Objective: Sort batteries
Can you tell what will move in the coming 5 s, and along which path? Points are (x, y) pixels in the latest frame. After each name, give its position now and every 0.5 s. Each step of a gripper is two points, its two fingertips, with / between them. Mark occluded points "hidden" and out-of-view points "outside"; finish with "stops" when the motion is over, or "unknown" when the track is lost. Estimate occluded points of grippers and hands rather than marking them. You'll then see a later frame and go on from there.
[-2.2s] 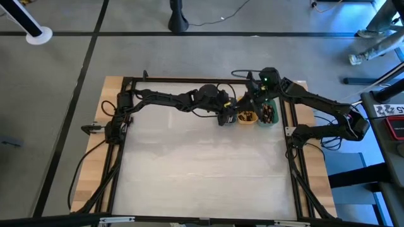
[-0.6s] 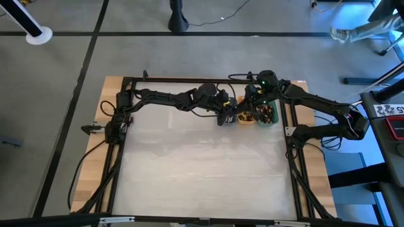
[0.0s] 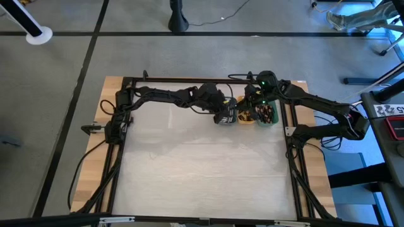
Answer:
robot's left gripper: (229, 110)/(230, 114) (211, 111)/(214, 116) (182, 104)/(185, 110) (176, 106)/(179, 112) (174, 90)/(178, 96) (168, 94)/(173, 99) (155, 101)/(161, 104) (144, 109)/(151, 111) (152, 112)/(157, 117) (146, 114)/(149, 121) (146, 112)/(148, 120)
robot's right gripper: (235, 107)/(235, 107) (245, 101)/(245, 100) (244, 106)/(245, 105) (245, 107)/(245, 106) (245, 107)/(245, 106) (244, 107)/(246, 106) (244, 107)/(245, 105) (241, 103)/(243, 101) stops

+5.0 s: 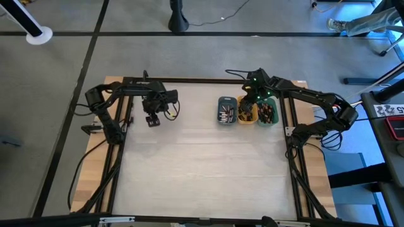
robot's left gripper: (146, 112)/(148, 120) (137, 110)/(139, 121) (132, 114)/(134, 126) (133, 114)/(134, 125) (132, 111)/(133, 123) (130, 112)/(132, 123) (129, 116)/(131, 127) stops

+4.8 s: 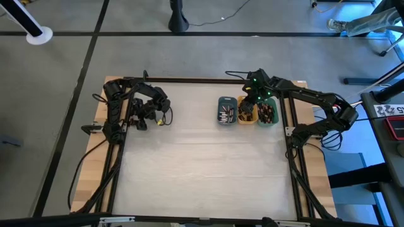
black battery: (132, 120) hidden hidden hidden (199, 123) (208, 117) (212, 111) (215, 113) (216, 109) (218, 98) hidden
robot's left gripper: (129, 117)/(130, 124) (134, 117)/(135, 125) (140, 120)/(142, 127) (165, 122)/(168, 127) (196, 120)/(198, 124) (207, 114)/(208, 117) (211, 110)/(211, 114) (215, 112)/(215, 115) (216, 111)/(216, 113) (212, 105)/(213, 107) (208, 106)/(210, 110)
robot's right gripper: (241, 104)/(242, 102) (241, 104)/(242, 102) (239, 103)/(240, 101) (238, 104)/(239, 102) (231, 114)/(231, 112) (220, 118)/(218, 114) (217, 119)/(213, 107) (213, 117)/(210, 107) (212, 113)/(211, 111) (222, 97)/(222, 95) (254, 94)/(255, 93)

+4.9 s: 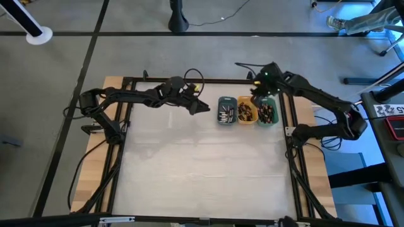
robot's left gripper: (209, 106)/(210, 110) (207, 109)/(209, 113) (207, 109)/(209, 113) (207, 109)/(209, 113) (206, 109)/(208, 112) (193, 99)/(195, 103) (163, 89)/(167, 96) (144, 95)/(146, 103) (141, 98)/(140, 106) (133, 100)/(132, 108) (134, 100)/(133, 107)
robot's right gripper: (251, 93)/(252, 92) (263, 107)/(264, 106) (264, 115)/(266, 114) (264, 116)/(265, 115) (261, 115)/(266, 113) (260, 99)/(264, 95) (254, 91)/(259, 88) stops

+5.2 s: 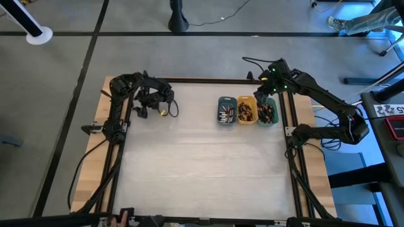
robot's left gripper: (135, 100)/(134, 109) (137, 102)/(135, 112) (134, 102)/(133, 112) (135, 100)/(141, 109) (136, 106)/(138, 107) (136, 106)/(136, 106) (138, 109)/(138, 109) (131, 120)/(131, 121) (127, 120)/(129, 126) (130, 116)/(130, 125) (127, 121)/(126, 129)

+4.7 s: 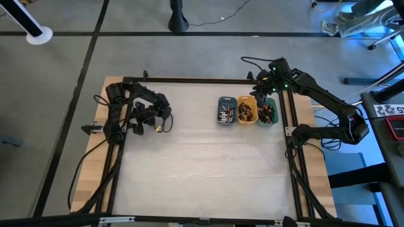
black battery: (129, 125) (127, 136) (127, 145) (131, 147) (132, 147) (131, 147) stops
robot's left gripper: (130, 119)/(129, 127) (128, 121)/(127, 129) (131, 135)/(130, 142) (146, 133)/(146, 134) (144, 141)/(146, 142) (130, 143)/(136, 147) (137, 143)/(142, 147) (133, 150)/(134, 150) (132, 148)/(132, 148) stops

